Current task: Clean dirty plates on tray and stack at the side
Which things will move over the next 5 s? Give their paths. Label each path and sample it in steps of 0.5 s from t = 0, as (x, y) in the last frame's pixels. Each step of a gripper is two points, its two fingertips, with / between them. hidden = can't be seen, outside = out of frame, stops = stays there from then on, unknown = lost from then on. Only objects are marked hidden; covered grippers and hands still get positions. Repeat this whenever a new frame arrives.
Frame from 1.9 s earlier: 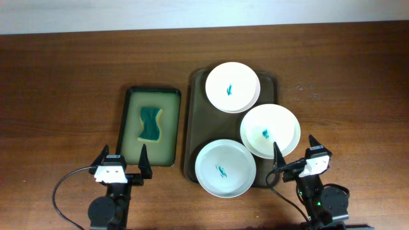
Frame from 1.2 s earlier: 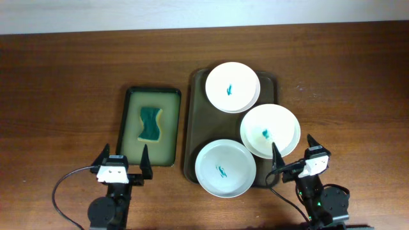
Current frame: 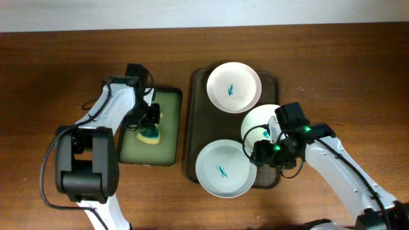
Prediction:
green and yellow sponge: (150, 130) (158, 107) (180, 122) (202, 138) (233, 144) (206, 139) (150, 123) (151, 119) stops
pale blue plate: (226, 168) (219, 164) (220, 154) (222, 144) (227, 141) (222, 141) (225, 144) (228, 120) (224, 130) (283, 119) (342, 109)
cream white plate: (270, 131) (270, 131) (275, 126) (280, 122) (283, 121) stops
robot's left gripper: (151, 127)/(151, 127) (159, 103)/(159, 103) (198, 126)/(198, 126) (211, 137)/(211, 137) (239, 140)/(239, 140) (207, 134)/(207, 134) (143, 114)/(149, 113) (134, 104)/(166, 99) stops
robot's right gripper: (251, 161)/(269, 163) (246, 161)/(246, 161) (250, 144)/(250, 144) (251, 143)/(251, 143) (254, 143)/(255, 143) (251, 143)/(251, 143) (253, 146)/(253, 146) (258, 123)/(258, 123) (243, 125)/(243, 125) (249, 122)/(249, 122) (356, 117)/(356, 117)

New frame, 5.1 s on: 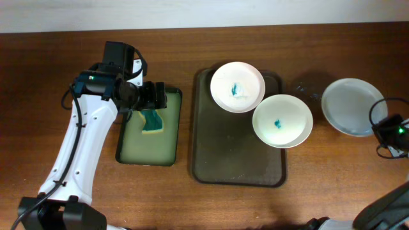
green and yellow sponge: (151, 119) (151, 119) (151, 119) (152, 119) (153, 119) (151, 122) (149, 125) (157, 129) (204, 134) (236, 140) (215, 134)
pale blue plate: (354, 107) (345, 117) (337, 126) stops
cream white plate: (283, 121) (282, 120) (273, 126) (236, 148) (233, 144) (232, 143) (232, 143) (232, 143) (229, 141) (233, 138) (229, 136)
pale pink plate: (238, 88) (238, 88) (236, 86) (229, 81) (229, 81) (229, 81) (229, 81) (229, 81) (229, 81) (235, 79) (236, 79)
robot's left gripper: (134, 105)/(165, 100) (134, 105)/(165, 100) (134, 105)/(165, 100) (134, 105)/(165, 100) (145, 124)/(160, 121) (139, 123)/(159, 118) (140, 124)/(154, 121) (151, 120)/(151, 120) (200, 114)/(200, 114) (245, 135)/(245, 135) (210, 128)/(210, 128)
robot's right gripper: (375, 127)/(375, 127) (336, 114)/(348, 125) (307, 122)/(307, 122) (261, 144)/(261, 144) (258, 139)/(266, 138) (268, 138)/(277, 139) (265, 141)/(274, 141) (265, 137)/(271, 137) (255, 139)/(255, 139) (260, 136)/(260, 136) (255, 137)/(255, 137)

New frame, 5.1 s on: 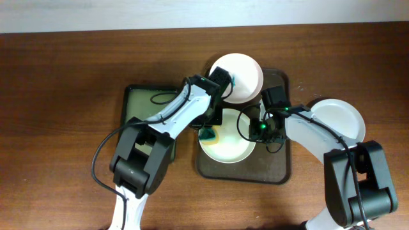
green and yellow sponge: (209, 132) (207, 127) (168, 116) (153, 119) stops
cream white plate: (228, 136) (230, 136) (235, 134) (244, 127) (251, 116) (254, 117) (279, 114) (343, 123) (336, 124) stops
pale pink plate: (236, 79) (236, 79) (236, 79) (236, 79) (236, 79) (236, 79) (236, 79) (236, 79) (237, 80) (238, 99) (240, 132)
robot's left gripper: (206, 126)/(206, 126) (240, 135)/(240, 135) (153, 112)/(157, 112) (116, 88)/(155, 81) stops
robot's right gripper: (255, 137)/(255, 137) (257, 138)/(257, 138) (269, 134)/(269, 134) (277, 124)/(277, 124) (279, 115)/(279, 115) (276, 117)/(276, 117) (307, 119)/(307, 119) (354, 136)/(363, 150) (255, 72)/(270, 72) (282, 105)/(282, 105) (261, 135)/(271, 139)

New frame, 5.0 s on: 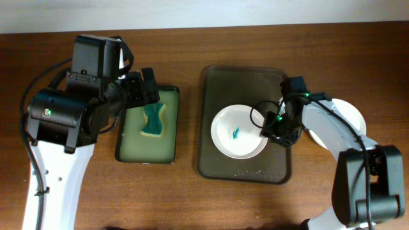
green and yellow sponge: (153, 119) (153, 120) (150, 128) (195, 116) (226, 119) (237, 125) (223, 121) (191, 117) (159, 112) (152, 115) (154, 120)
pale pink plate: (240, 132) (240, 132) (240, 132) (238, 128) (237, 127) (238, 125) (241, 124) (245, 122) (248, 120) stops
robot's left gripper: (113, 89)/(153, 82) (129, 105)/(161, 100) (154, 126)/(154, 126) (171, 109)/(171, 109) (240, 124)/(240, 124) (215, 119)/(215, 119) (256, 126)/(256, 126) (207, 93)/(207, 93) (151, 82)/(151, 82) (144, 112)/(160, 110) (123, 98)/(158, 93)
robot's right gripper: (261, 136)/(270, 140) (274, 120)/(293, 121) (274, 121)/(294, 122) (265, 128)/(270, 128) (263, 126)/(263, 126) (262, 127)/(262, 127) (265, 127)/(265, 127) (264, 129)/(264, 129) (280, 115)/(281, 115) (282, 112)/(282, 112) (273, 117)/(273, 117)

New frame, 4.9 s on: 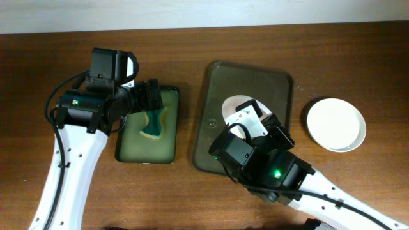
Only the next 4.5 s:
pale pink plate: (249, 118) (249, 118) (266, 115) (332, 106) (335, 118) (336, 123) stops
robot's left gripper: (123, 98)/(158, 93) (123, 98)/(158, 93) (123, 98)/(158, 93) (123, 99)/(158, 93) (123, 99)/(158, 93) (122, 99)/(157, 93) (122, 98)/(157, 92) (87, 143)/(122, 132) (96, 150)/(127, 142) (96, 150)/(127, 142)
robot's right gripper: (273, 117)/(273, 117) (273, 117)/(273, 117) (274, 118)/(274, 118) (372, 129)/(373, 130) (267, 117)/(298, 104) (267, 150)/(300, 130) (260, 153)/(290, 137) stops

